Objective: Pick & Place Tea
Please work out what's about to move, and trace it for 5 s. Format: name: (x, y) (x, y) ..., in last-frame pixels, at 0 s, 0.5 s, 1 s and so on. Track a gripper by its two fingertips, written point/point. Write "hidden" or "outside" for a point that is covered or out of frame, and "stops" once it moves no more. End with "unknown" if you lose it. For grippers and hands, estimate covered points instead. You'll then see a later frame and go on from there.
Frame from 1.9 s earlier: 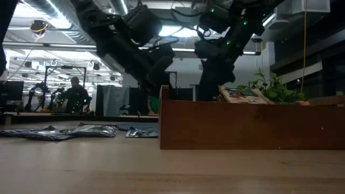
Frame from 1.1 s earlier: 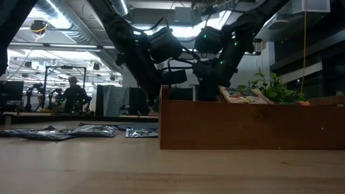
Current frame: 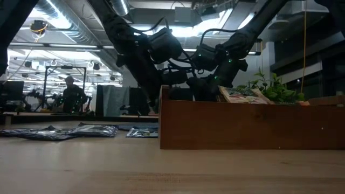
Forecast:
orange peach tea packet: hidden hidden hidden hidden (218, 56) (278, 45) (289, 80) (290, 103) stops
robot's left gripper: (178, 129)/(178, 129) (178, 129)/(178, 129) (173, 118)/(173, 118) (162, 114)/(162, 114) (162, 115)/(162, 115) (160, 117)/(160, 117) (161, 116)/(161, 116) (163, 115)/(163, 115) (180, 105)/(180, 105) (186, 100)/(186, 100) (185, 101)/(185, 101)
robot's right gripper: (194, 124)/(199, 128) (197, 129)/(198, 129) (198, 127)/(198, 127) (200, 103)/(200, 103) (226, 47)/(226, 47) (277, 32)/(277, 32) (295, 73)/(295, 73) (297, 93)/(295, 94) (295, 78)/(289, 88) (272, 66)/(267, 76) (287, 84)/(279, 92)

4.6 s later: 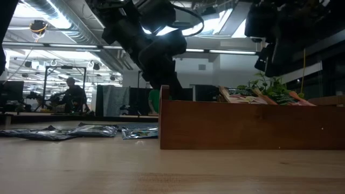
orange peach tea packet: (287, 103) (287, 104) (288, 103) (291, 99) (293, 100) (295, 104) (298, 105) (296, 107) (299, 107) (306, 107) (312, 107)
wooden tea box: (256, 123) (256, 123) (256, 123) (256, 123) (256, 123) (256, 123) (256, 123) (256, 123) (259, 123) (267, 123) (272, 123)
silver foil packet: (145, 133) (145, 133) (145, 133) (145, 133) (145, 133) (145, 133) (145, 133) (145, 133) (147, 133) (150, 132) (153, 132)
robot's left gripper: (186, 100)/(186, 100) (185, 101)/(185, 101) (184, 102)/(184, 102) (183, 102)/(183, 102) (183, 102)/(183, 102) (183, 102)/(183, 102) (188, 98)/(188, 98) (195, 107)/(195, 106) (195, 123)/(195, 123) (193, 140)/(193, 140) (195, 139)/(195, 139)
robot's right gripper: (276, 66)/(269, 77) (289, 88)/(281, 97) (295, 99)/(294, 100) (295, 95)/(295, 95) (300, 96)/(300, 97) (304, 97)/(303, 98) (300, 69)/(293, 81) (249, 59)/(246, 68) (240, 82)/(241, 90) (240, 85)/(241, 95) (235, 100)/(239, 113)

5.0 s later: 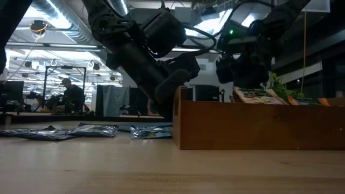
silver foil packet: (153, 132) (153, 133) (154, 133) (153, 133) (150, 133) (147, 134) stops
robot's left gripper: (195, 139)/(195, 139) (197, 137)/(197, 137) (198, 136)/(199, 136) (199, 136)/(199, 136) (198, 120)/(198, 119) (207, 92)/(207, 92) (207, 70)/(207, 70) (206, 70)/(206, 69) (206, 70)/(206, 70) (206, 71)/(206, 71) (214, 95)/(214, 95)
robot's right gripper: (235, 100)/(239, 113) (238, 124)/(243, 136) (229, 118)/(233, 130) (231, 124)/(231, 125) (228, 104)/(228, 104) (236, 75)/(236, 75) (246, 65)/(246, 66) (234, 103)/(234, 104) (228, 92)/(229, 97) (247, 86)/(246, 90) (252, 89)/(252, 93)

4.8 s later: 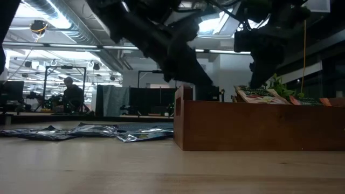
orange peach tea packet: hidden hidden hidden hidden hidden hidden hidden hidden (252, 68) (246, 51) (235, 23)
robot's left gripper: (210, 84)/(210, 84) (225, 105)/(225, 105) (219, 125)/(219, 125) (218, 134)/(218, 134) (217, 135)/(217, 135) (218, 134)/(218, 135) (220, 133)/(220, 133) (220, 122)/(220, 122) (222, 83)/(222, 83) (229, 46)/(229, 45) (210, 23)/(213, 19)
robot's right gripper: (253, 89)/(253, 93) (251, 88)/(252, 93) (253, 96)/(254, 101) (249, 106)/(251, 110) (243, 112)/(247, 119) (237, 110)/(241, 117) (240, 120)/(240, 121) (240, 109)/(240, 109) (253, 76)/(253, 77) (257, 48)/(257, 48) (243, 16)/(243, 16)

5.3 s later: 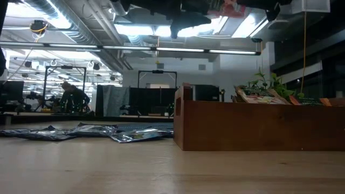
orange peach tea packet: (227, 7) (230, 12) (225, 5) (222, 2) (220, 5) (219, 11) (220, 17) (225, 40) (227, 40) stops
robot's left gripper: (212, 21)/(214, 11) (209, 11)/(211, 0) (212, 9)/outside (217, 8)/outside outside (216, 8)/(216, 8) (214, 20)/(214, 20) (219, 39)/(219, 39) (220, 40)/(220, 40) (223, 38)/(223, 38) (223, 38)/(223, 38)
robot's right gripper: (239, 2)/(239, 2) (240, 7)/(240, 7) outside outside outside (238, 8)/(237, 15) (233, 7)/(234, 10) (236, 10)/(234, 17) (230, 21)/(228, 28) (225, 19)/(223, 26) (225, 22)/(225, 22)

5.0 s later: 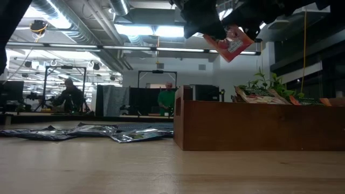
orange peach tea packet: (229, 40) (255, 39) (277, 58) (300, 77) (312, 88) (316, 94) (318, 96) (318, 96) (316, 97) (314, 99) (312, 99)
robot's left gripper: (223, 38)/(223, 38) (215, 43)/(216, 43) (229, 42)/(229, 41) (234, 23)/(234, 22) (235, 21)/(235, 19) (234, 22)/(235, 21) (234, 22)/(234, 21) (232, 26)/(232, 24) (227, 33)/(227, 32) (227, 33)/(227, 32) (221, 41)/(222, 40)
robot's right gripper: (225, 22)/(225, 22) (245, 20)/(245, 20) (290, 32)/(290, 32) (297, 55)/(297, 55) (296, 64)/(295, 66) (296, 62)/(293, 68) (292, 35)/(285, 44) (307, 62)/(298, 70) (309, 77)/(300, 84) (312, 85)/(311, 85) (311, 86)/(310, 86)

